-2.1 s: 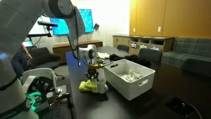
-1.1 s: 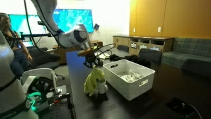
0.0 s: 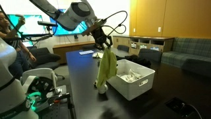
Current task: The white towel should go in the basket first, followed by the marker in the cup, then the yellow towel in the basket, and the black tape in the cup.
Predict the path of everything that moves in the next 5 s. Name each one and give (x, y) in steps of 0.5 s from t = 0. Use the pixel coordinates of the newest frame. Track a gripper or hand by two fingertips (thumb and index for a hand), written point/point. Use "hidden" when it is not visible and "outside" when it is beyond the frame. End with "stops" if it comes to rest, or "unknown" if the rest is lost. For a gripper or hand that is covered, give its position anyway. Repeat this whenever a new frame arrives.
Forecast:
yellow towel: (107, 68) (115, 64) (123, 59) (129, 56) (127, 57) (125, 57) (121, 57) (120, 57) (123, 67) (126, 77) (126, 77)
hand on the left: (22, 18)/(25, 20) (26, 20)/(29, 22) (30, 23)/(33, 25) (33, 25)/(36, 28) (33, 26)/(36, 28) (32, 26)/(35, 28) (31, 25)/(34, 27) (32, 26)/(35, 28) (31, 28)/(34, 29) (28, 28)/(30, 30) (22, 28)/(25, 29)
gripper: (110, 53)/(108, 54) (126, 43)/(124, 45) (130, 42)/(129, 43) (129, 43)/(127, 44) (127, 46)/(125, 47) (124, 46)/(123, 47) (121, 46)/(119, 47) (118, 46)/(117, 47) (122, 46)/(118, 49) (125, 47)/(117, 52) (124, 53)/(115, 57)

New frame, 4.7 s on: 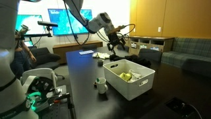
hand on the left: (25, 28)/(28, 30) (20, 27)/(22, 29) (17, 27)/(19, 29) (16, 28)/(17, 30) (16, 29)/(17, 31) outside outside outside outside outside outside
hand on the right: (33, 61)/(36, 62) (32, 61)/(34, 62) (30, 60)/(33, 61) (29, 60)/(31, 61) (28, 60)/(30, 61) stops
gripper: (125, 50)/(116, 54) (122, 57)/(113, 61) (116, 62)/(106, 65) (109, 66)/(98, 68) (103, 68)/(94, 69) (100, 66)/(91, 69) (98, 67)/(90, 71) (97, 71)/(89, 74) (98, 75)/(89, 77) (96, 76)/(87, 77) (94, 77)/(85, 79)

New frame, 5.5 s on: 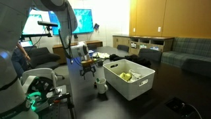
black tape roll: (96, 85) (96, 85) (96, 85) (96, 85) (96, 85) (96, 85) (96, 85) (97, 85) (97, 84) (96, 80) (96, 76)
gripper: (93, 76)/(85, 79) (96, 75)/(89, 79) (96, 77)/(90, 80) (97, 79)/(91, 82) (98, 81)/(92, 84) (100, 82)/(94, 86) (100, 83)/(95, 86) (100, 84)/(96, 86) (100, 83)/(96, 86) (99, 80)/(95, 82) (99, 76)/(95, 78)

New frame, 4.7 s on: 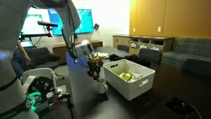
black tape roll: (96, 77) (96, 76) (96, 75) (101, 75) (101, 76) (101, 77) (101, 78) (102, 79) (102, 79) hidden hidden
gripper: (99, 77)/(95, 80) (99, 75)/(95, 77) (100, 74)/(95, 76) (105, 75)/(100, 77) (108, 77)/(103, 79) (107, 76)/(102, 78) (105, 78)/(100, 80) (105, 79)/(101, 81) (106, 79)/(100, 81) (106, 77)/(101, 80) (107, 74)/(98, 78)

